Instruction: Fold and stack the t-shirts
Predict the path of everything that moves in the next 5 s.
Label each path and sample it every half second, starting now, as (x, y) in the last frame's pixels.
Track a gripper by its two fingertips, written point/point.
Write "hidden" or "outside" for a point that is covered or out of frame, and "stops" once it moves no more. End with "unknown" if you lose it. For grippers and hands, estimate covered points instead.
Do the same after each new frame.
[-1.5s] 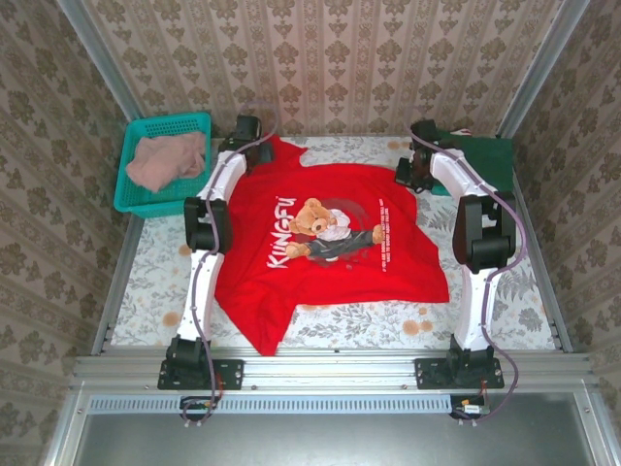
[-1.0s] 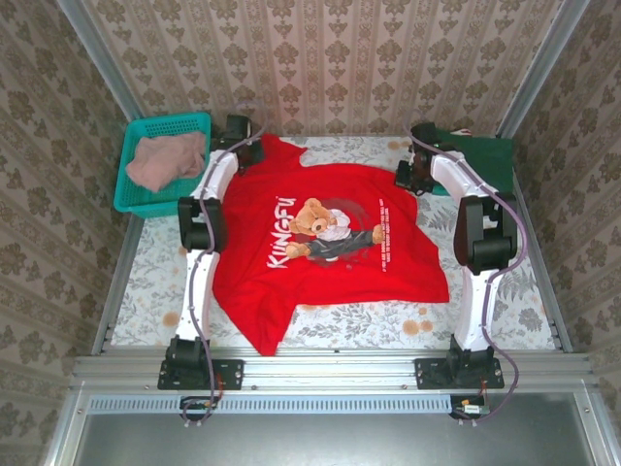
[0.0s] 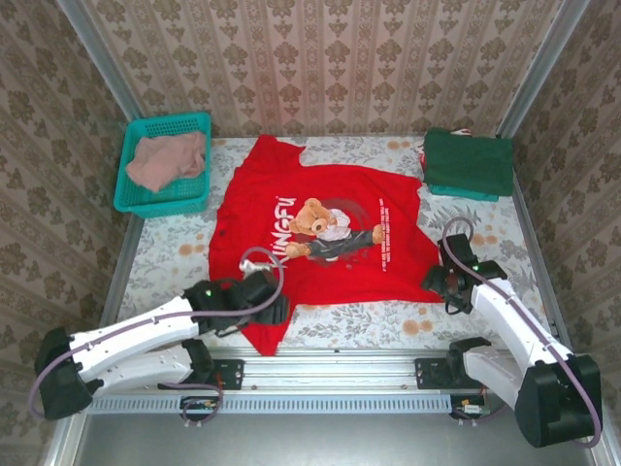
red t-shirt with teddy bear print: (316, 240) (316, 240) (316, 240) (315, 239) (316, 232) (316, 224) (315, 218) stops
robot's left gripper: (252, 303)/(281, 306) (255, 338)/(274, 339) (265, 336)/(265, 336) (244, 314)/(244, 314) (237, 300)/(238, 300) (254, 238)/(254, 238) (251, 214)/(251, 214) (249, 210)/(261, 212) (233, 220)/(266, 221) (236, 257)/(267, 255) (234, 256)/(265, 254)
robot's right gripper: (431, 285)/(457, 299) (429, 287)/(452, 300) (430, 285)/(451, 298) (431, 289)/(447, 299) (438, 284)/(438, 284) (428, 238)/(429, 239) (426, 222)/(427, 222) (406, 212)/(423, 217) (373, 245)/(384, 245) (373, 229)/(386, 229) (381, 213)/(394, 212)

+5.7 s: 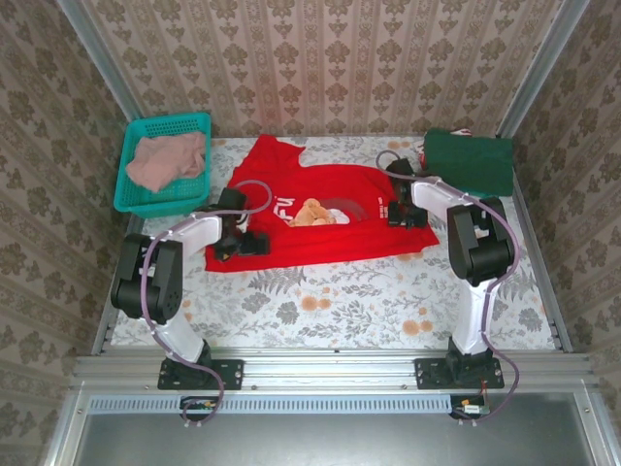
robot's left gripper: (232, 254)/(262, 252) (229, 254)/(259, 251) (229, 254)/(259, 251) (229, 254)/(259, 251) (229, 254)/(259, 251) (226, 254)/(257, 250) (226, 254)/(256, 250) (217, 265)/(249, 259) (239, 234)/(260, 230) (254, 202)/(266, 200) (253, 200)/(280, 196)
robot's right gripper: (398, 224)/(415, 225) (398, 212)/(422, 214) (426, 241)/(439, 246) (419, 236)/(431, 241) (421, 235)/(425, 236) (439, 229)/(445, 232) (411, 232)/(427, 237) (406, 252)/(418, 257) (401, 235)/(415, 240) (389, 243)/(401, 248) (393, 247)/(405, 252)

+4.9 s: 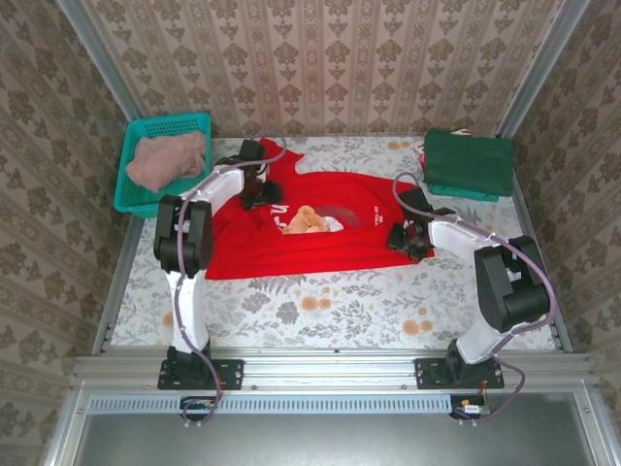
robot's left gripper: (260, 204)/(278, 201) (259, 214)/(275, 212) (265, 214)/(275, 212) (281, 198)/(291, 198) (254, 193)/(285, 194) (246, 148)/(273, 144) (253, 163)/(269, 158) (259, 167)/(259, 167) (251, 181)/(259, 180) (235, 170)/(250, 166) (239, 169)/(244, 166)
robot's right gripper: (392, 245)/(405, 249) (392, 249)/(405, 253) (392, 249)/(405, 254) (392, 249)/(405, 254) (392, 226)/(406, 230) (396, 187)/(413, 191) (401, 189)/(418, 194) (405, 194)/(410, 195) (409, 206)/(409, 206) (409, 199)/(410, 199) (408, 199)/(409, 199)

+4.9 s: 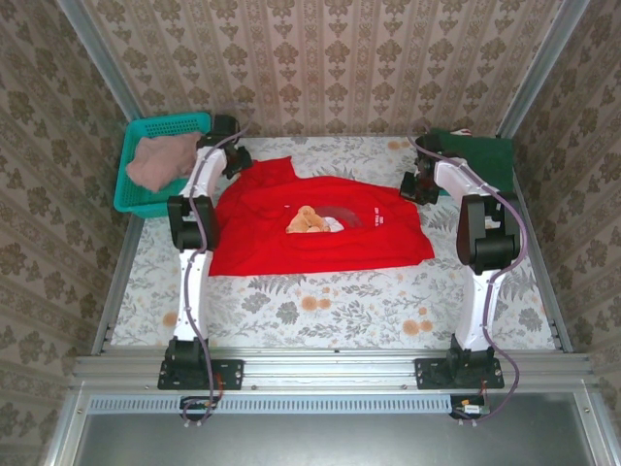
red t-shirt with teddy bear print: (310, 224) (310, 224) (311, 220) (316, 223) (320, 233) (321, 234) (321, 236) (321, 236) (320, 233) stops
robot's left gripper: (238, 170)/(247, 166) (245, 164)/(245, 164) (242, 130)/(242, 130) (219, 163)/(220, 163) (215, 197)/(215, 197) (221, 233)/(221, 233) (219, 238)/(219, 238) (219, 238)/(219, 238) (216, 216)/(216, 216) (217, 161)/(217, 161) (220, 208)/(220, 208)
robot's right gripper: (409, 199)/(409, 199) (408, 199)/(409, 199) (411, 185)/(412, 185) (422, 189)/(423, 189) (423, 197)/(428, 199) (404, 193)/(417, 197) (402, 196)/(418, 198) (406, 199)/(408, 200) (412, 173)/(412, 173) (423, 174)/(424, 175) (416, 189)/(429, 195)

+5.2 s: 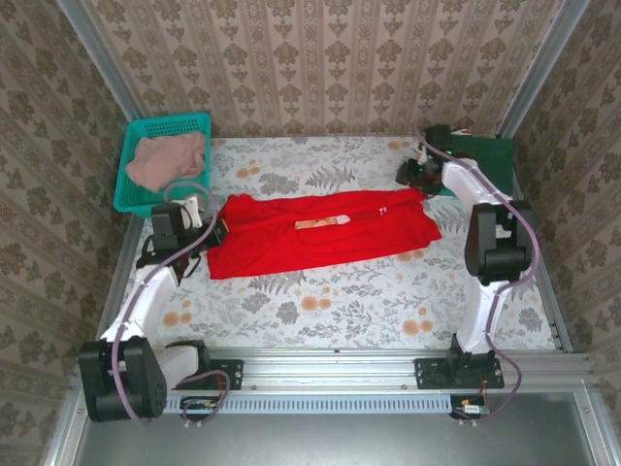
robot's left gripper: (224, 225)/(224, 225) (224, 250)/(224, 250) (222, 252)/(222, 252) (222, 253)/(222, 253) (221, 253)/(221, 253) (221, 254)/(221, 254) (220, 254)/(220, 254) (219, 254)/(220, 254) (221, 253)/(221, 253) (220, 175)/(220, 175) (215, 152)/(216, 152)
robot's right gripper: (401, 180)/(415, 185) (393, 199)/(404, 201) (406, 207)/(407, 207) (408, 217)/(422, 219) (418, 226)/(419, 226) (417, 227)/(432, 229) (428, 229)/(429, 229) (431, 248)/(436, 248) (405, 186)/(428, 190) (395, 191)/(413, 193) (409, 171)/(410, 171)

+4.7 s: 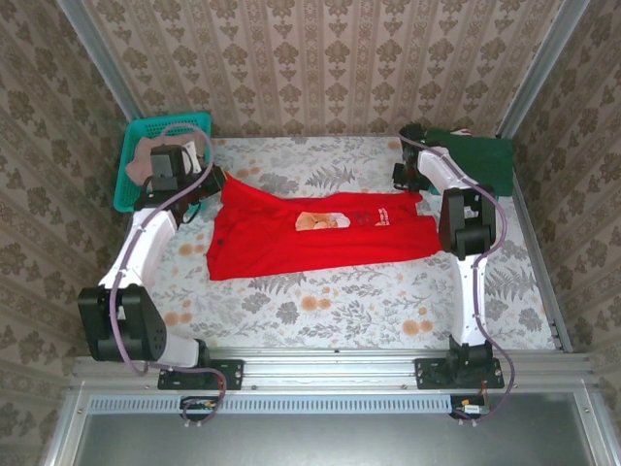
red t-shirt with teddy bear print: (319, 231) (317, 217) (322, 215) (325, 214) (326, 219) (326, 225) (326, 230) (323, 235) (320, 241) stops
robot's left gripper: (221, 174)/(221, 174) (210, 148)/(210, 148) (208, 196)/(208, 196) (199, 189)/(199, 189) (202, 192)/(202, 192) (221, 244)/(221, 244) (222, 260)/(232, 255) (228, 227)/(242, 222) (227, 234)/(238, 229) (221, 223)/(235, 218) (239, 213)/(240, 213)
robot's right gripper: (403, 188)/(409, 189) (413, 161)/(413, 161) (425, 183)/(425, 183) (423, 135)/(424, 135) (420, 162)/(421, 162) (429, 193)/(430, 194) (419, 184)/(432, 188) (392, 212)/(404, 214) (387, 234)/(400, 237) (393, 233)/(410, 237) (388, 234)/(405, 237)

